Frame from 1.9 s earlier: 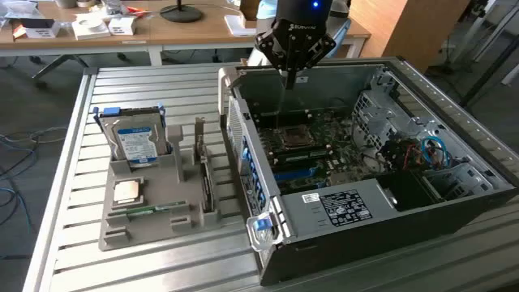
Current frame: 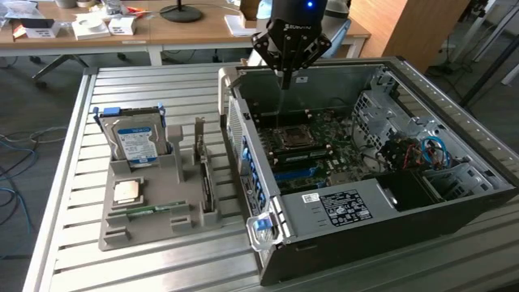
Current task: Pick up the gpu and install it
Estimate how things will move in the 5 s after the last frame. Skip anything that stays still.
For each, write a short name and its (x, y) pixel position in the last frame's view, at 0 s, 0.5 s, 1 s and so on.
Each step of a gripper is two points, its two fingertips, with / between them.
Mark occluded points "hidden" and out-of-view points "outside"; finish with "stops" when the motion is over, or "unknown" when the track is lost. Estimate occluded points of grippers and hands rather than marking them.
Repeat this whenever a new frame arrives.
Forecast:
gripper: (283, 85)/(282, 85) (279, 86)/(279, 86) (275, 86)/(275, 86) (272, 86)/(271, 86) (268, 87)/(268, 87) (264, 87)/(263, 87) (259, 87)/(259, 87) (256, 88)/(255, 88) (252, 88)/(251, 88) (248, 88)/(247, 88) (243, 88)/(243, 88)

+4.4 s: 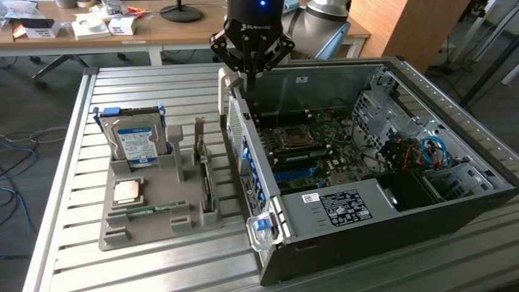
gripper: (248, 88)/(248, 88) (244, 88)/(244, 88) (239, 89)/(239, 89) (234, 89)/(234, 89) (228, 89)/(228, 89) (223, 89)/(222, 89) (218, 90)/(217, 90) (213, 90)/(213, 90) (209, 90)/(209, 90) (205, 91)/(205, 91) (204, 91)/(204, 91)

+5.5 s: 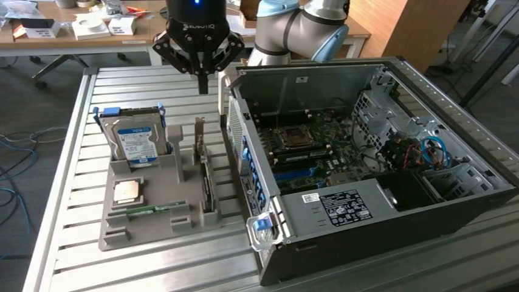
gripper: (204, 91)/(204, 91) (204, 92)/(204, 92) (205, 94)/(204, 94) (206, 97)/(205, 97) (206, 101)/(206, 101) (207, 104)/(207, 104) (208, 108)/(207, 108) (208, 111)/(208, 111) (209, 114)/(208, 114) (209, 117)/(208, 117) (209, 119)/(208, 119)

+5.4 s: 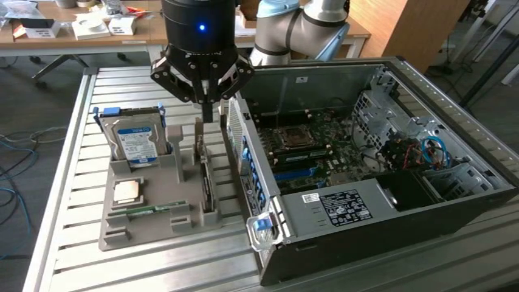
gripper: (209, 120)/(208, 120) (209, 121)/(208, 121) (209, 121)/(208, 121) (209, 121)/(208, 121) (211, 121)/(206, 121) (217, 120)/(200, 121) (217, 121)/(200, 122) (217, 125)/(200, 126) (217, 129)/(200, 130) (218, 133)/(201, 135) (218, 137)/(201, 138)

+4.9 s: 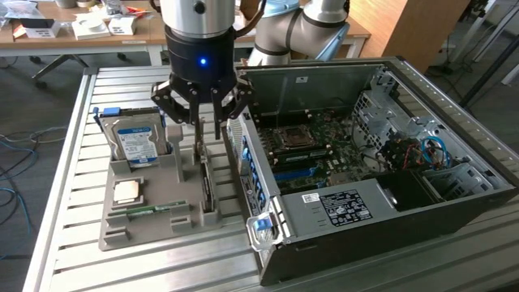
gripper: (218, 136)/(201, 138) (218, 140)/(202, 142) (218, 144)/(202, 145) (218, 147)/(202, 149) (218, 151)/(203, 152) (218, 154)/(203, 156) (218, 157)/(203, 158) stops

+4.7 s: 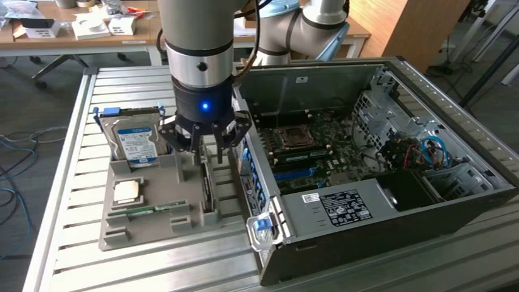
gripper: (220, 159)/(202, 161) (220, 161)/(202, 163) (221, 164)/(202, 166) (221, 167)/(202, 169) (221, 169)/(203, 171) (221, 170)/(203, 172) (221, 170)/(203, 172) (220, 170)/(202, 172) stops

